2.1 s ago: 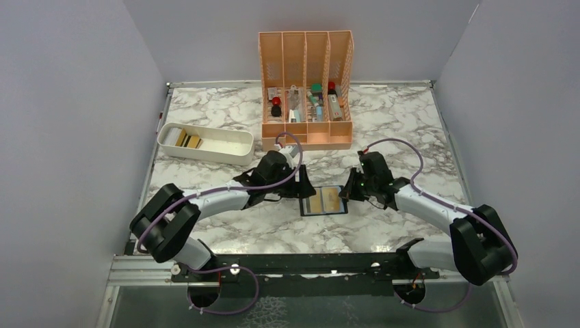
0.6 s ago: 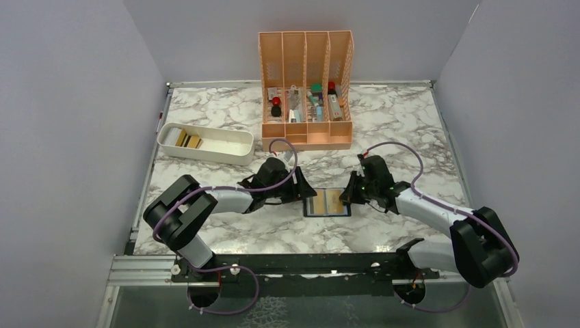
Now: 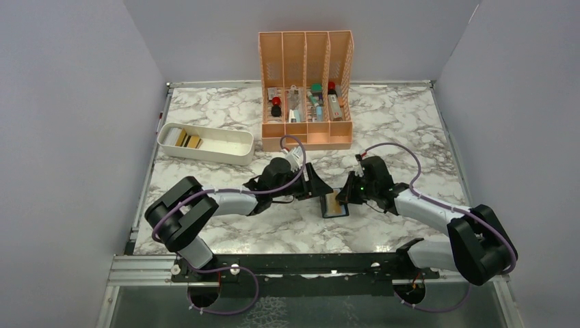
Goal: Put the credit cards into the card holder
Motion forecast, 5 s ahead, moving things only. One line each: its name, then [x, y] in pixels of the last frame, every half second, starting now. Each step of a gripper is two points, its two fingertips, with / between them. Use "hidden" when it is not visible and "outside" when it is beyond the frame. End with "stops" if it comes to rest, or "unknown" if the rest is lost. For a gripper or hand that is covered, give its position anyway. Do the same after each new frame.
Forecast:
robot's right gripper: [337, 198]/[337, 198] [343, 197]/[343, 197] [346, 194]/[347, 194] [347, 194]/[347, 194] [344, 193]/[345, 194] [342, 187]/[347, 188] [351, 189]/[353, 189] [348, 199]/[350, 199] [345, 197]/[347, 197] stops

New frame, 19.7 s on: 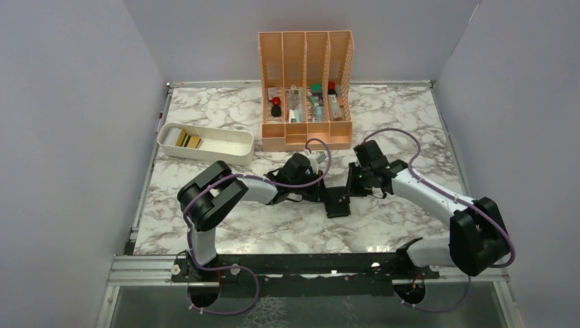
robot's right gripper: [344, 194]/[347, 194] [342, 195]/[345, 195] [341, 197]/[344, 198] [341, 197]/[343, 198] [341, 200]/[344, 200] [341, 199]/[343, 200] [340, 199]/[341, 200] [339, 200]/[341, 200] [340, 201]/[341, 201] [339, 200]/[340, 200] [333, 202]/[334, 202]

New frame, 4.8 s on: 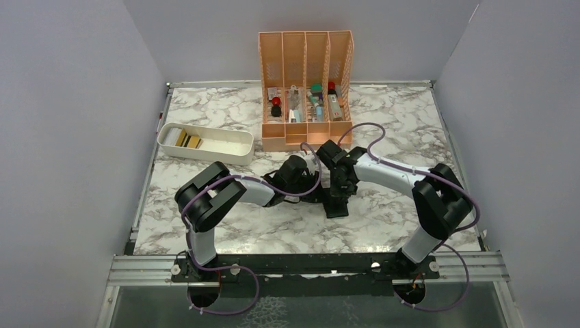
robot's left gripper: [328, 199]/[328, 199] [329, 199]/[329, 199] [330, 198]/[330, 198] [330, 198]/[331, 198] [331, 197]/[331, 197] [331, 197]/[331, 197] [331, 197]/[332, 197] [331, 197]/[332, 197] [330, 194]/[331, 195] [308, 157]/[327, 163] [278, 166]/[300, 173]
robot's right gripper: [337, 201]/[338, 201] [328, 200]/[329, 200] [342, 184]/[345, 185] [344, 194]/[347, 195] [340, 196]/[343, 197] [340, 198]/[342, 198] [340, 198]/[341, 199] [341, 198]/[342, 199] [339, 195]/[346, 196] [342, 172]/[367, 176] [353, 172]/[376, 177]

